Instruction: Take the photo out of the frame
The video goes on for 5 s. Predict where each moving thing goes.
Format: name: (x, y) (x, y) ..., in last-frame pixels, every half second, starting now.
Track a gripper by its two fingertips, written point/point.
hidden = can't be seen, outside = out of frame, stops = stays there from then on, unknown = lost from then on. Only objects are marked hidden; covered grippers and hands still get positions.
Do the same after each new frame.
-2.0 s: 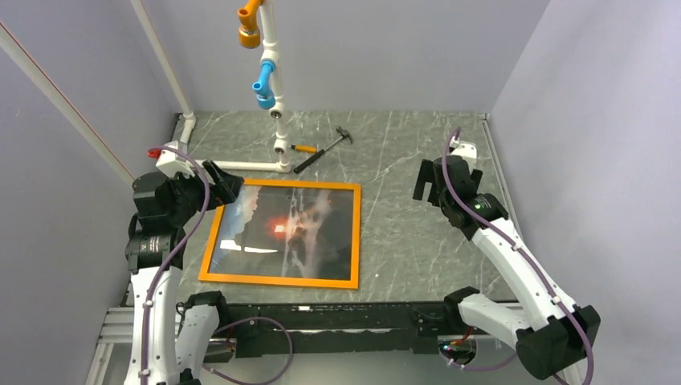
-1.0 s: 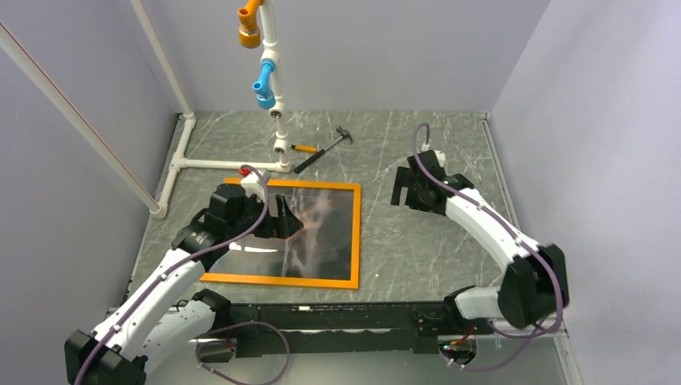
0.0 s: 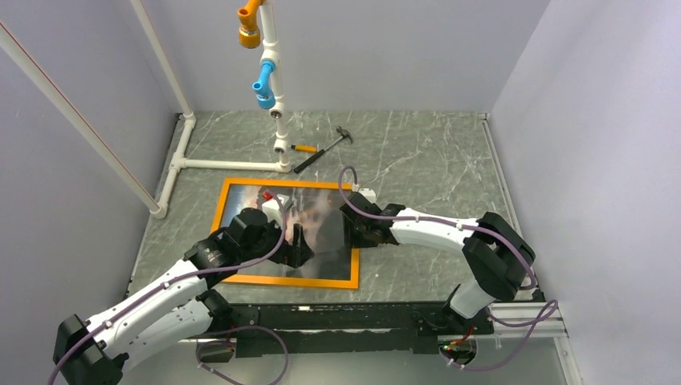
robot's left gripper: (289, 244)/(313, 253) (298, 247)/(321, 260) (290, 242)/(315, 254) (299, 242)/(320, 262) (330, 261)/(338, 296) (327, 256)/(337, 289) (331, 259)/(340, 293) (335, 266)/(342, 298) (325, 249)/(342, 281) (320, 257)/(336, 288) (316, 259)/(332, 288)
robot's right gripper: (347, 244)/(359, 243) (351, 244)/(359, 244) (352, 249)/(361, 248) (354, 249)/(358, 249) (358, 250)/(362, 250) (361, 246)/(364, 246) (361, 246)/(365, 247) (355, 245)/(356, 245) (344, 254)/(361, 254) (351, 263)/(363, 263) (355, 262)/(358, 262)

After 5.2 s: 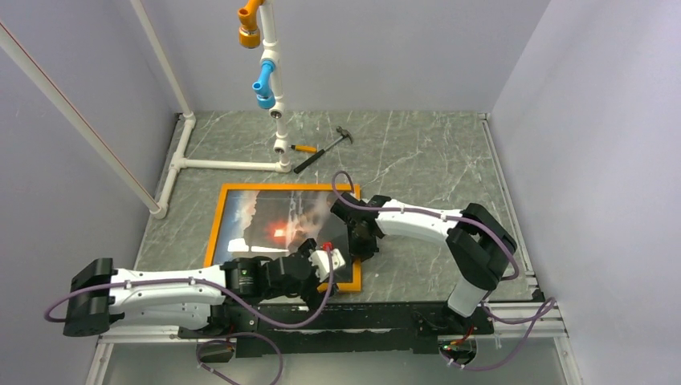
orange picture frame: (286, 236) (287, 233) (287, 231) (281, 222) (276, 216) (272, 212) (270, 210) (265, 215) (254, 228) (252, 226) (251, 210)
robot's left gripper: (318, 262)/(333, 292) (324, 271)/(333, 303) (322, 260)/(333, 281) (317, 261)/(319, 267) (306, 256)/(309, 265) (298, 254)/(301, 264) (294, 254)/(298, 264) (295, 257)/(298, 267) (300, 247)/(310, 273) (271, 204)/(296, 239) (223, 194)/(256, 215)
robot's right gripper: (355, 260)/(360, 260) (357, 256)/(362, 257) (357, 257)/(362, 257) (346, 243)/(360, 244) (366, 210)/(394, 204) (357, 235)/(375, 205) (329, 241)/(333, 211) (321, 241)/(322, 219) (323, 243)/(322, 237) (328, 243)/(329, 236) (330, 223)/(332, 215)

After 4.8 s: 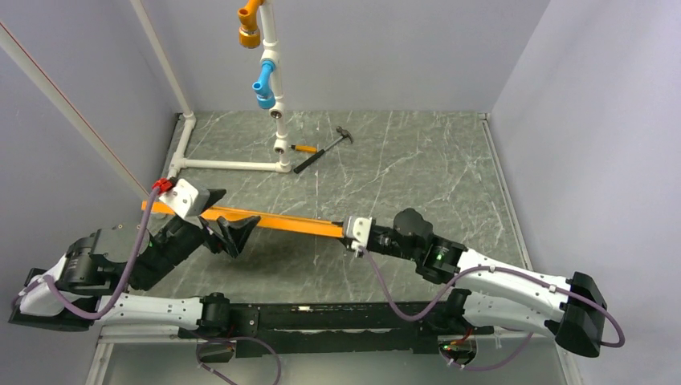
orange picture frame: (248, 219) (257, 191) (252, 194) (253, 203) (253, 215) (255, 221) (256, 225) (257, 226) stops
robot's left gripper: (229, 191)/(261, 215) (222, 196)/(255, 216) (223, 196)/(256, 216) (227, 196)/(260, 216) (234, 200)/(267, 221) (241, 201)/(274, 222) (248, 204)/(280, 226) (257, 205)/(290, 228) (260, 207)/(292, 229) (266, 217)/(297, 236) (260, 231)/(293, 242)
robot's right gripper: (329, 233)/(331, 225) (325, 205)/(328, 198) (315, 194)/(317, 190) (323, 195)/(325, 193) (321, 203)/(322, 203) (320, 206)/(322, 206) (322, 205)/(324, 206) (325, 208)/(334, 207) (334, 193)/(354, 186) (318, 144)/(337, 137) (300, 150)/(313, 140)

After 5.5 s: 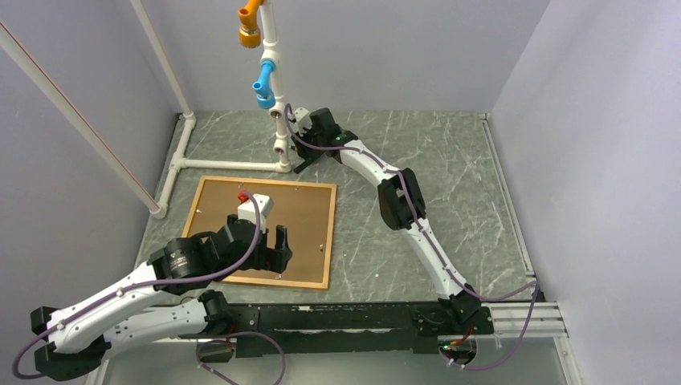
orange-handled screwdriver: hidden hidden (306, 147) (318, 148) (335, 165) (320, 224) (307, 235) (305, 232) (299, 230) (291, 239) (291, 238)
robot's left gripper: (259, 244)/(291, 252) (260, 244)/(292, 252) (261, 241)/(293, 249) (272, 243)/(302, 250) (282, 237)/(311, 242) (295, 241)/(313, 232) (301, 235)/(313, 222) (311, 226)/(311, 224) (302, 223)/(303, 219) (300, 236)/(300, 232) (299, 233)/(299, 230)
robot's right gripper: (299, 156)/(306, 150) (304, 159)/(313, 149) (308, 154)/(311, 152) (326, 144)/(329, 142) (346, 184)/(349, 183) (330, 237)/(332, 235) (316, 246)/(319, 244) (313, 240)/(316, 238) (317, 229)/(343, 217) (296, 244)/(315, 229) (291, 248)/(302, 238)

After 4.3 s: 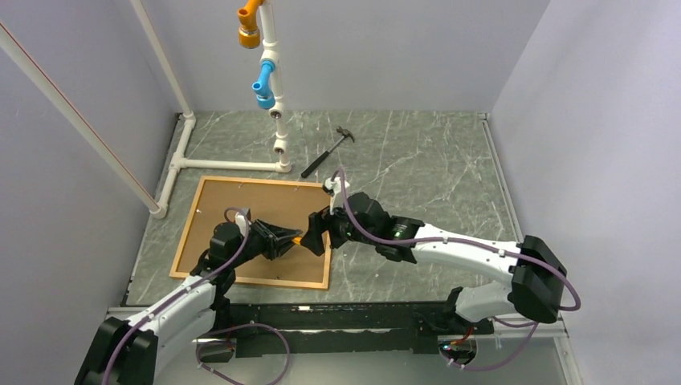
orange-handled screwdriver: (292, 239) (291, 238) (291, 237) (301, 222) (301, 209) (298, 198) hidden hidden hidden (314, 201) (309, 241)
robot's left gripper: (300, 235)/(300, 231) (299, 233)/(299, 229) (299, 233)/(299, 230) (278, 228)/(288, 211) (256, 242)/(273, 235) (268, 257)/(279, 253) (276, 261)/(287, 258) (276, 261)/(288, 258) (274, 261)/(287, 258) (266, 259)/(284, 253) (259, 264)/(276, 256)
robot's right gripper: (302, 240)/(323, 226) (290, 247)/(305, 234) (293, 242)/(296, 239) (305, 231)/(308, 229) (304, 207)/(307, 206) (300, 205)/(304, 204) (302, 197)/(305, 196) (302, 195)/(306, 193) (304, 195)/(307, 194) (321, 201)/(324, 199) (319, 247)/(322, 245)

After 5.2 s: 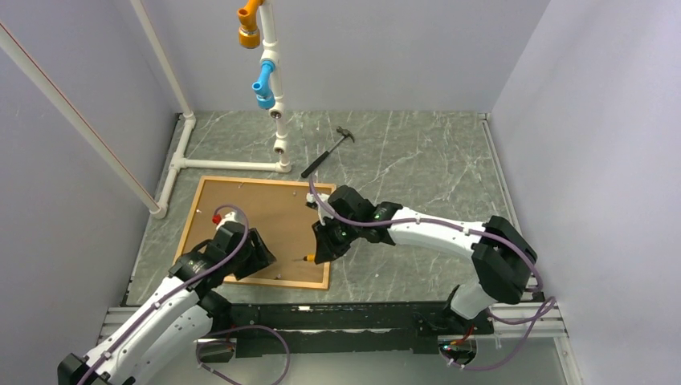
orange picture frame: (260, 230) (260, 230) (260, 230) (260, 230) (260, 230) (260, 230) (260, 230) (263, 230) (286, 233) stops
orange-handled screwdriver: (306, 258) (302, 275) (294, 276) (289, 273) (299, 249) (331, 221) (357, 217) (378, 214) (404, 206) (410, 203) (380, 201)
robot's left gripper: (257, 267)/(274, 258) (244, 271)/(262, 258) (242, 273)/(259, 261) (243, 276)/(259, 264) (243, 276)/(261, 263) (277, 253)/(295, 250) (315, 255)/(334, 256) (323, 260)/(341, 261) (359, 255)/(375, 256) (368, 242)/(385, 245) (282, 230)/(303, 225)
robot's right gripper: (317, 260)/(319, 258) (314, 276)/(316, 274) (308, 279)/(309, 276) (298, 277)/(300, 274) (302, 259)/(305, 257) (357, 220)/(360, 218) (373, 219)/(377, 219) (378, 222)/(382, 221) (405, 214)/(409, 214) (415, 211)/(419, 211) (380, 209)/(384, 209)

